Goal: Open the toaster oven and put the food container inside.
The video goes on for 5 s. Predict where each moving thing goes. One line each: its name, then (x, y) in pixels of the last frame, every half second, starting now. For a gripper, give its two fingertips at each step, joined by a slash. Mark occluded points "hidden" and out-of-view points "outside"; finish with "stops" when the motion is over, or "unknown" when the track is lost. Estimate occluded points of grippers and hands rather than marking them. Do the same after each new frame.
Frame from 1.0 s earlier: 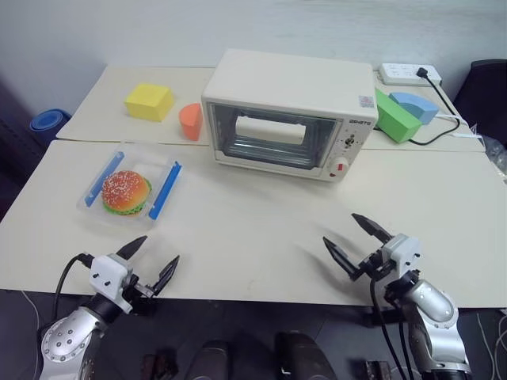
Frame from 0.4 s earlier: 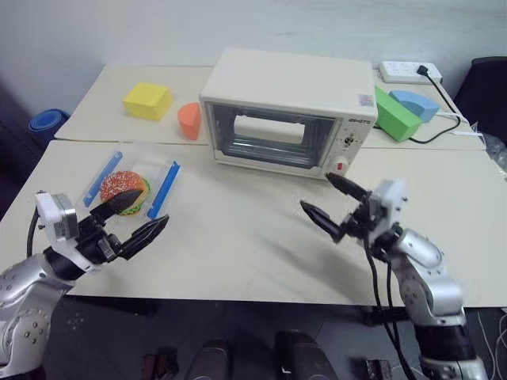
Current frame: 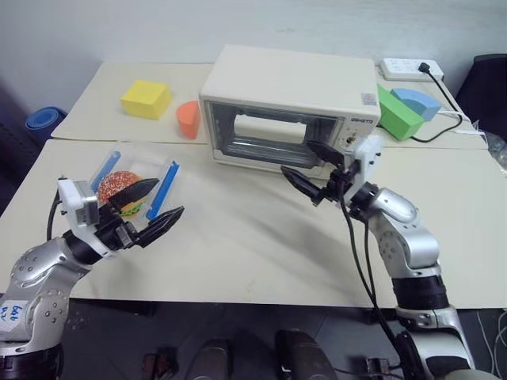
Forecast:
glass toaster oven door: (270, 138) (261, 154) (259, 154) (263, 173) (263, 188) (263, 195) (253, 195) (267, 198) (258, 196) stops
clear container with blue clips: (131, 186) (124, 186) (124, 186) (129, 185) (132, 184) (132, 184) (120, 188) (139, 181) (130, 184) (128, 185) (135, 194)
toy hamburger: (125, 192) (118, 194) (118, 194) (124, 192) (128, 190) (128, 190) (115, 196) (133, 187) (124, 191) (121, 194) (123, 199)
left gripper: (159, 180)/(184, 207) (161, 177)/(186, 203) (173, 102)/(173, 108) (198, 145)/(195, 150) (219, 183)/(215, 186) (223, 196)/(219, 199) (113, 211)/(146, 228) (25, 243)/(64, 238) (97, 203)/(97, 210) (97, 209)/(96, 212) (91, 203)/(90, 207)
right gripper: (307, 142)/(280, 166) (288, 167)/(264, 199) (288, 165)/(262, 198) (312, 194)/(290, 226) (337, 215)/(316, 248) (343, 196)/(318, 230) (320, 183)/(303, 222) (297, 196)/(285, 239) (302, 199)/(289, 241) (304, 194)/(288, 235) (305, 193)/(288, 234)

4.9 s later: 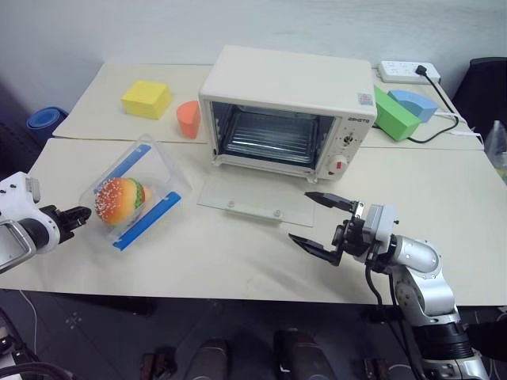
glass toaster oven door: (258, 196) (261, 196) (271, 196) (263, 196) (261, 196) (263, 196) (263, 195) (262, 194) (261, 193) (257, 191) (264, 146)
clear container with blue clips: (135, 192) (135, 199) (222, 179) (261, 180) (261, 180) (269, 170) (273, 153) (272, 144) (270, 135) (266, 133) (265, 133)
toy hamburger: (122, 200) (127, 193) (208, 171) (246, 173) (246, 173) (255, 164) (260, 147) (259, 135) (258, 123) (254, 122) (253, 122)
left gripper: (91, 210)/(90, 214) (92, 177)/(90, 181) (181, 143)/(179, 147) (225, 142)/(223, 145) (199, 169)/(196, 172) (217, 182)/(214, 184) (226, 177)/(226, 184) (204, 181)/(208, 199) (182, 186)/(190, 215) (179, 196)/(185, 232) (161, 161)/(179, 187)
right gripper: (304, 193)/(288, 234) (306, 195)/(289, 234) (343, 206)/(321, 241) (350, 212)/(322, 246) (307, 234)/(296, 252) (286, 219)/(285, 226) (291, 201)/(292, 204) (308, 205)/(309, 208) (325, 210)/(326, 213) (310, 215)/(310, 218) (320, 149)/(318, 153)

